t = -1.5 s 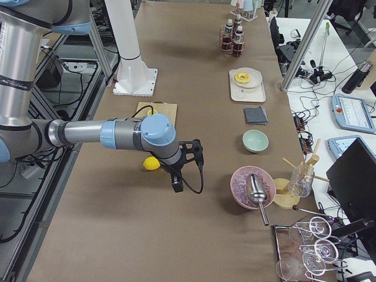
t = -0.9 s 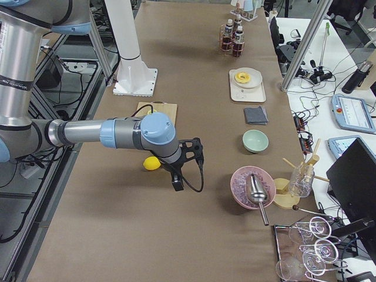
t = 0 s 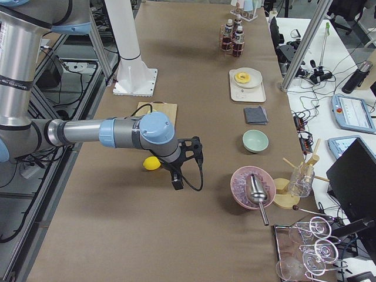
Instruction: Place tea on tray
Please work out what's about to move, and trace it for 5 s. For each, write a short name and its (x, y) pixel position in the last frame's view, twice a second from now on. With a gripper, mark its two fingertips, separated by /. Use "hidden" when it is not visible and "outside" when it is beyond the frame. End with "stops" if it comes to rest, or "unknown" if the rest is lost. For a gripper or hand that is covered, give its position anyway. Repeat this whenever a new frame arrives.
dark tea bottle with white cap: (227, 35) (227, 35) (227, 35) (227, 35) (227, 35) (227, 35) (227, 35) (226, 33) (224, 25) (221, 16) (219, 18)
robot's left gripper: outside outside outside/(216, 3) (224, 11)/(223, 17) (228, 16)/(227, 22) (229, 21)/(228, 27) (229, 24)/(229, 26) (230, 22)/(229, 24) (234, 8)/(233, 10) outside/(228, 1) (223, 0)/(223, 2)
robot's right gripper: (178, 163)/(181, 185) (177, 164)/(180, 185) (177, 167)/(179, 188) (175, 172)/(177, 194) (176, 172)/(178, 194) (178, 172)/(180, 194) (178, 171)/(181, 193) stops

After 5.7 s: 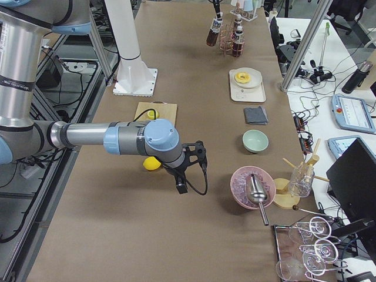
dark tea bottle with white cap: (214, 31) (206, 53) (201, 65) (198, 70) (197, 72) (196, 72) (195, 72) (194, 72) (194, 72) (194, 72) (198, 72)
robot's left gripper: (219, 17)/(219, 19) (210, 42)/(210, 45) (202, 56)/(203, 59) (200, 59)/(200, 62) (199, 56)/(200, 62) (205, 46)/(205, 53) (212, 35)/(212, 42) (214, 27)/(213, 33) stops
robot's right gripper: (181, 167)/(185, 188) (190, 158)/(194, 178) (200, 143)/(205, 162) (203, 134)/(208, 153) (209, 118)/(214, 136) (213, 84)/(214, 99) (199, 59)/(198, 71) (192, 53)/(189, 64) (192, 55)/(189, 63) (194, 55)/(193, 63) (196, 57)/(194, 63)

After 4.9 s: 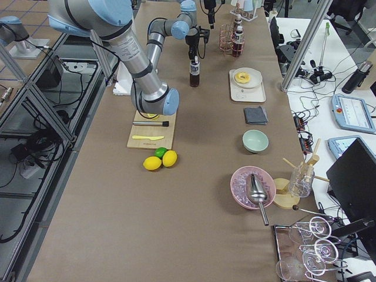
dark tea bottle with white cap: (194, 72) (208, 73) (221, 74) (234, 76) (245, 80) (254, 85) stops
robot's left gripper: (213, 25)/(212, 30) (213, 25)/(212, 31) (212, 23)/(210, 28) (204, 15)/(202, 21) (202, 14)/(201, 20) (203, 14)/(201, 20) (203, 14)/(201, 20) (204, 12)/(202, 18) (208, 1)/(206, 7) outside outside
robot's right gripper: (195, 57)/(194, 63) (197, 58)/(196, 62) (210, 57)/(209, 61) (243, 62)/(243, 66) (257, 70)/(257, 73) (257, 69)/(258, 72) (256, 69)/(256, 73) (253, 62)/(254, 72) (236, 82)/(239, 94) (221, 123)/(227, 138) (213, 145)/(219, 162)

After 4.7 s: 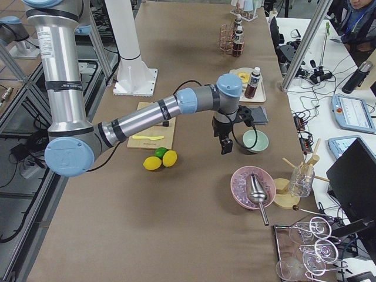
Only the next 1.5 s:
robot's right gripper: (216, 137)/(223, 153) (209, 150)/(215, 167) (202, 156)/(209, 174) (201, 159)/(207, 177)

